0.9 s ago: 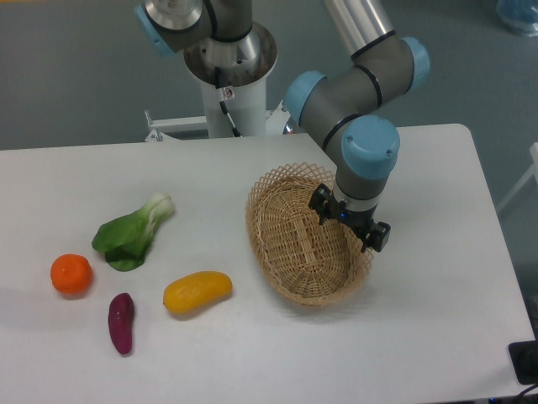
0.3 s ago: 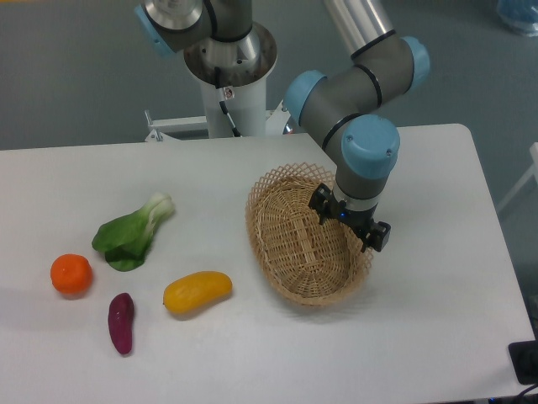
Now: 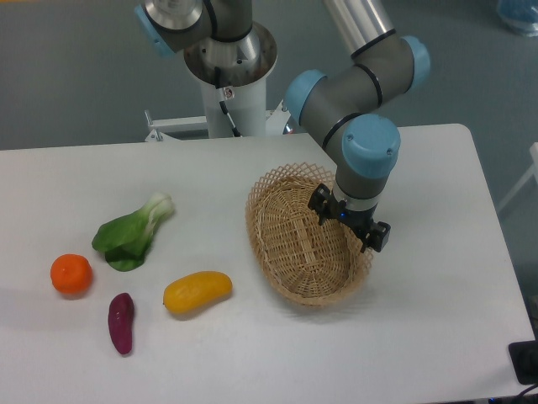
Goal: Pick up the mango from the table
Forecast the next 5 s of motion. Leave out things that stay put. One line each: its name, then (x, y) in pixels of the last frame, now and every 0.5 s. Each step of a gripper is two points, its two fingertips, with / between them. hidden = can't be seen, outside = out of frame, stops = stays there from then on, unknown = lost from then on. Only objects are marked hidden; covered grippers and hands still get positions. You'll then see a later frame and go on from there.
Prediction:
yellow mango: (198, 292) (198, 292) (198, 292) (198, 292) (198, 292) (198, 292) (198, 292) (198, 292) (207, 289) (235, 275) (272, 259)
gripper: (363, 247)/(324, 222) (346, 257)/(308, 231) (292, 280)/(252, 253) (222, 296)/(187, 265) (207, 297)/(174, 266) (211, 306)/(180, 275) (207, 306)/(177, 275) (205, 303)/(186, 284) (206, 302)/(188, 284) (243, 289)/(222, 274) (276, 266)/(254, 254)

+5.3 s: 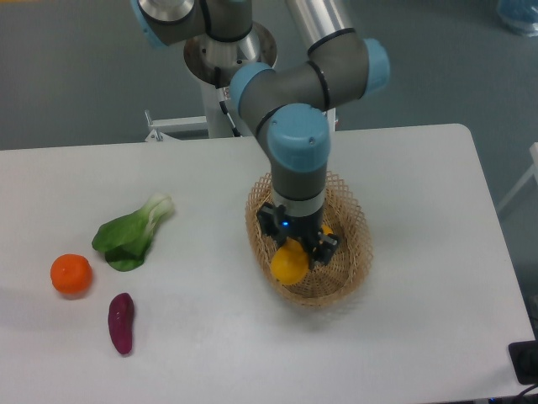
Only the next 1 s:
yellow mango: (300, 254) (324, 249) (348, 243)
gripper: (311, 263)/(287, 251) (334, 261)/(310, 247) (357, 253)/(334, 238)

